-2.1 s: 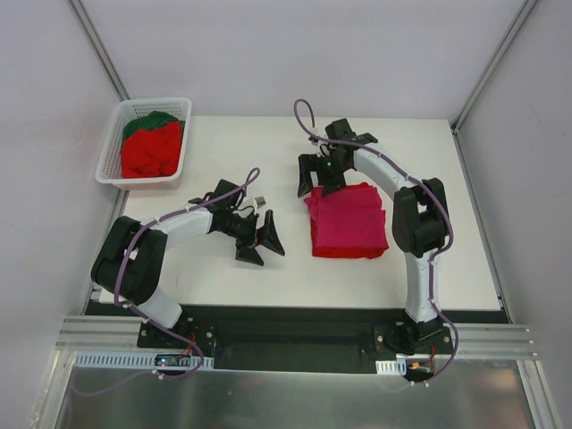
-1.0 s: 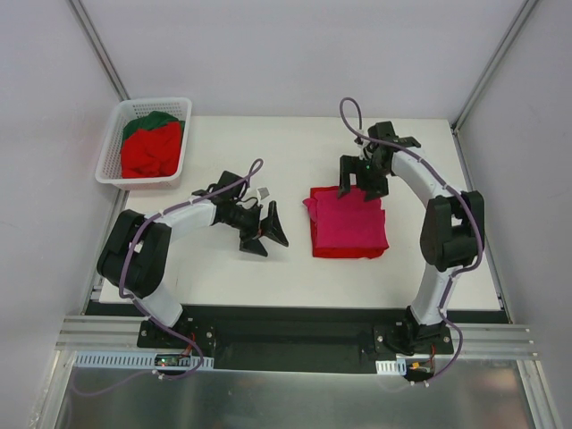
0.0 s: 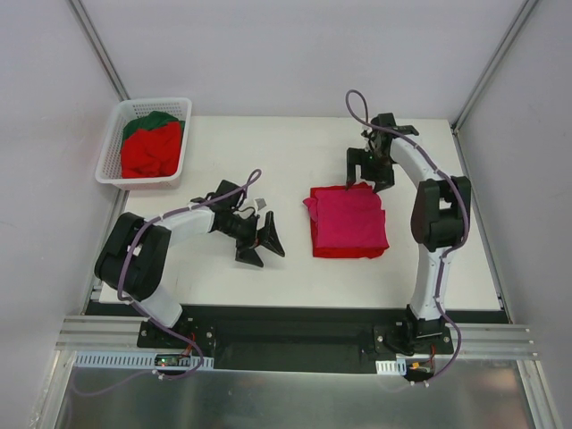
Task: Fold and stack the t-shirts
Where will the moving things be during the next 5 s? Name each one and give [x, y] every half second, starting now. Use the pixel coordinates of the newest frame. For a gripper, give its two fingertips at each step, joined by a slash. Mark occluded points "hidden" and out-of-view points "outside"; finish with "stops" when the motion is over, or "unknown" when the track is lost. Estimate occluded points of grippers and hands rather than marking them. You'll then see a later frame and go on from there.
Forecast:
robot's left gripper: [264, 264]/[285, 253] [263, 266]/[283, 255] [263, 266]/[283, 255] [263, 266]/[283, 255] [262, 266]/[283, 256] [262, 268]/[282, 257] [267, 223]/[285, 212] [277, 193]/[288, 175] [308, 189]/[315, 169] [305, 197]/[315, 179] [311, 204]/[323, 187]
robot's right gripper: [348, 189]/[373, 191] [353, 192]/[380, 194] [346, 217]/[372, 219] [348, 219]/[376, 218] [348, 230]/[375, 229] [356, 218]/[384, 217] [356, 217]/[384, 218] [335, 210]/[362, 206] [341, 219]/[368, 217] [341, 221]/[367, 224] [341, 222]/[367, 224]

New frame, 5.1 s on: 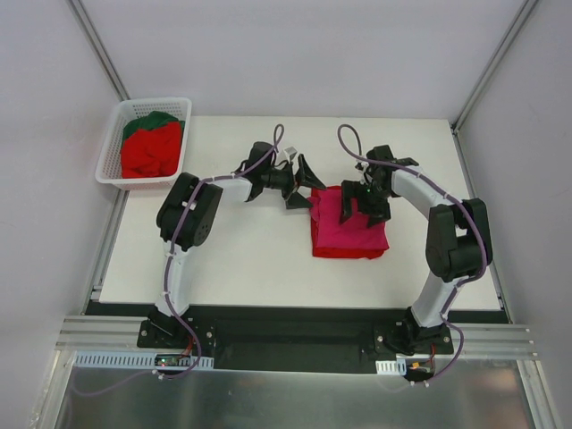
robot's left gripper: [314, 204]/[325, 186] [308, 207]/[321, 190] [302, 201]/[316, 185] [305, 194]/[319, 179] [306, 199]/[321, 183] [312, 199]/[326, 184] [317, 202]/[332, 186] [323, 202]/[337, 186] [328, 202]/[342, 186] [333, 204]/[347, 189] [340, 201]/[355, 185]

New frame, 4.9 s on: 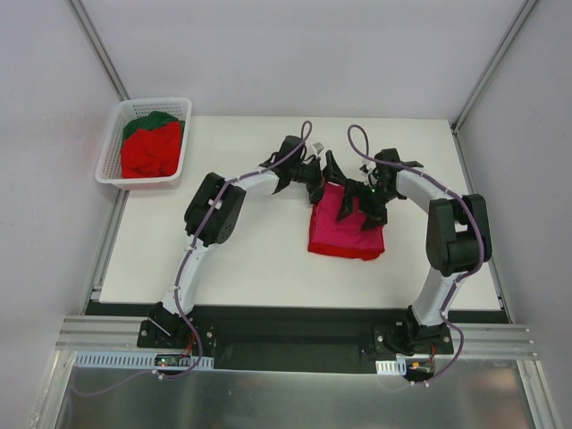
robot's left gripper: [337, 201]/[352, 185] [338, 204]/[353, 188] [296, 189]/[311, 172] [283, 215]/[300, 198] [267, 226]/[284, 210] [260, 243]/[278, 227] [257, 250]/[275, 234] [259, 245]/[276, 230] [260, 244]/[277, 229] [260, 244]/[277, 229] [258, 251]/[275, 235]
robot's right gripper: [337, 220]/[360, 228] [337, 220]/[360, 228] [336, 220]/[358, 228] [322, 202]/[346, 206] [304, 206]/[328, 205] [293, 207]/[316, 205] [286, 211]/[307, 212] [296, 197]/[317, 200] [317, 210]/[339, 215] [321, 196]/[348, 191] [334, 231]/[361, 220]

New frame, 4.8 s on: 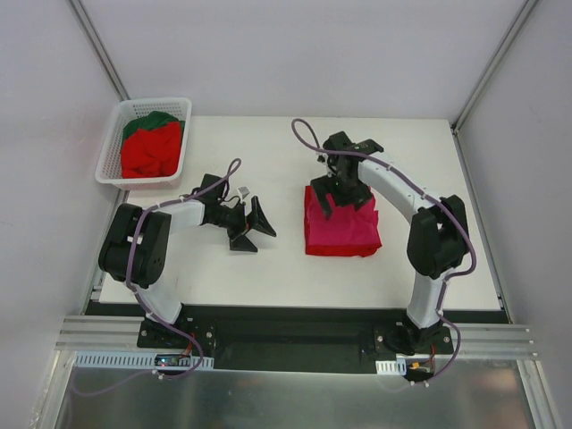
folded pink t-shirt: [342, 215] [342, 215] [342, 215] [359, 224] [391, 240] [412, 244] [427, 241] [439, 246] [446, 256] [448, 260] [451, 263]
folded red t-shirt: [341, 221] [341, 221] [341, 221] [357, 229] [388, 244] [407, 247] [422, 244] [434, 249] [441, 258] [443, 261] [446, 265]
robot's left gripper: [258, 248]/[276, 233] [257, 253]/[275, 238] [256, 256]/[274, 241] [255, 257]/[273, 243] [258, 254]/[276, 239] [259, 256]/[277, 241] [258, 260]/[275, 245] [257, 261]/[275, 246] [259, 258]/[277, 244] [260, 260]/[279, 247] [261, 262]/[279, 249]
robot's right gripper: [328, 219]/[355, 209] [334, 226]/[361, 215] [328, 221]/[354, 213] [337, 231]/[364, 226] [375, 246]/[405, 245] [394, 246]/[422, 258] [415, 230]/[430, 254] [428, 230]/[438, 255] [437, 251]/[449, 277] [439, 257]/[449, 284] [440, 256]/[448, 283]

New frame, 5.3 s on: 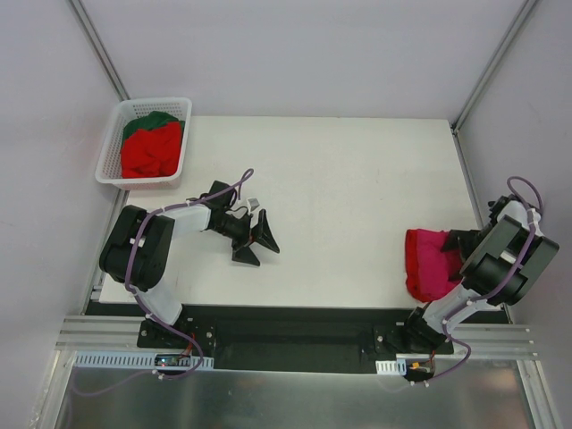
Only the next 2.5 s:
robot's left gripper: [261, 262]/[280, 249] [264, 263]/[283, 250] [267, 236]/[287, 228] [263, 209]/[285, 203] [231, 172]/[259, 164] [209, 171]/[241, 168]
robot's right gripper: [444, 252]/[451, 279] [457, 223]/[467, 251] [366, 170]/[389, 182] [341, 181]/[359, 189] [347, 163]/[370, 171] [356, 168]/[383, 173]

